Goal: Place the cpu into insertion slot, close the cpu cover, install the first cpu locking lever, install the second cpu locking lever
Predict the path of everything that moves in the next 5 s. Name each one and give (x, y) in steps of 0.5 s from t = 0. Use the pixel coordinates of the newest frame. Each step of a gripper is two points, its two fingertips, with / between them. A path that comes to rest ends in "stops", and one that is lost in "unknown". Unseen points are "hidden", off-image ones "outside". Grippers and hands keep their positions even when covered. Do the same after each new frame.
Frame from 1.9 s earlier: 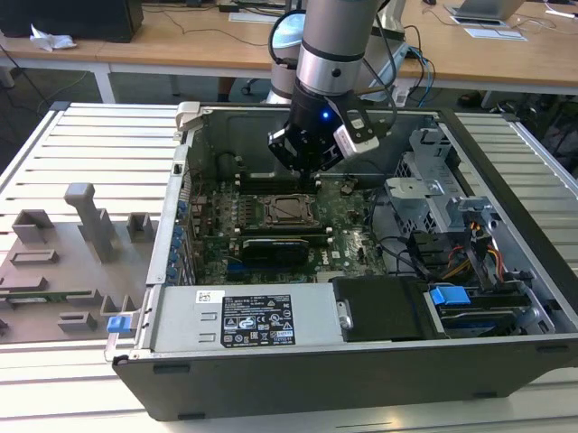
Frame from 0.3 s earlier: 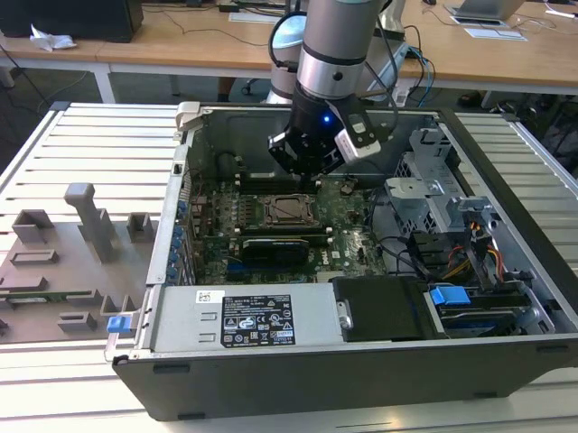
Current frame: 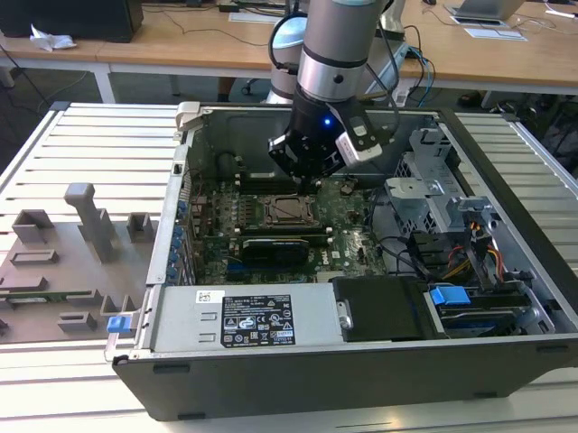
gripper: (303, 193)/(302, 193) (304, 199)/(303, 199) (304, 205)/(304, 205) (306, 212)/(305, 212) (305, 205)/(304, 205) (304, 198)/(303, 198) (304, 199)/(304, 199) (304, 203)/(303, 203) (304, 206)/(303, 206) (303, 211)/(303, 211) (298, 214)/(298, 214)

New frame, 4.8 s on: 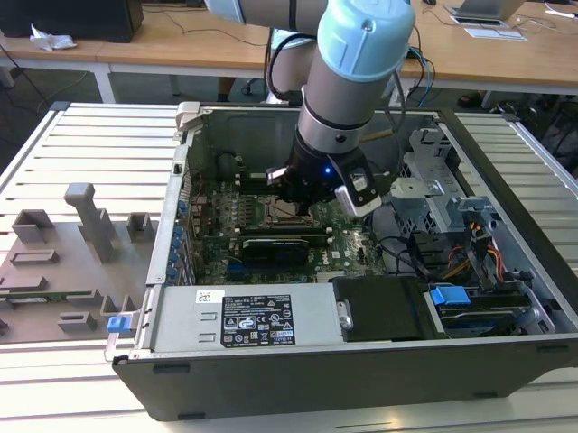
gripper: (301, 212)/(301, 212) (292, 217)/(292, 217) (279, 219)/(279, 219) (272, 224)/(272, 224) (267, 226)/(267, 226) (262, 227)/(262, 227) (261, 225)/(260, 225) (260, 223)/(260, 223) (260, 224)/(260, 224) (260, 225)/(260, 225) (260, 219)/(260, 219)

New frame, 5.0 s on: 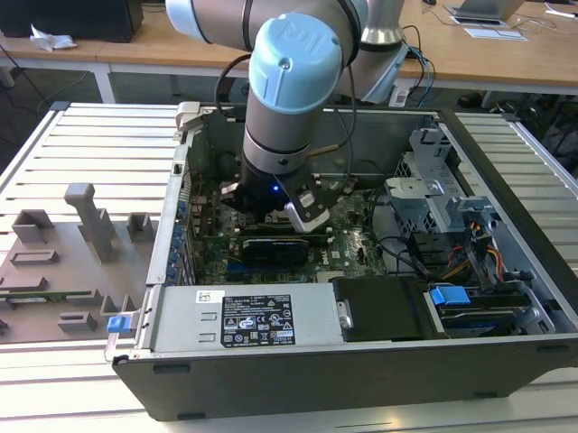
gripper: (260, 219)/(260, 219) (261, 213)/(260, 213) (261, 211)/(261, 211) (261, 210)/(261, 210) (261, 211)/(261, 211) (262, 211)/(261, 211) (270, 211)/(270, 211) (283, 211)/(283, 211) (294, 211)/(294, 211) (304, 210)/(303, 210) (311, 209)/(310, 209)

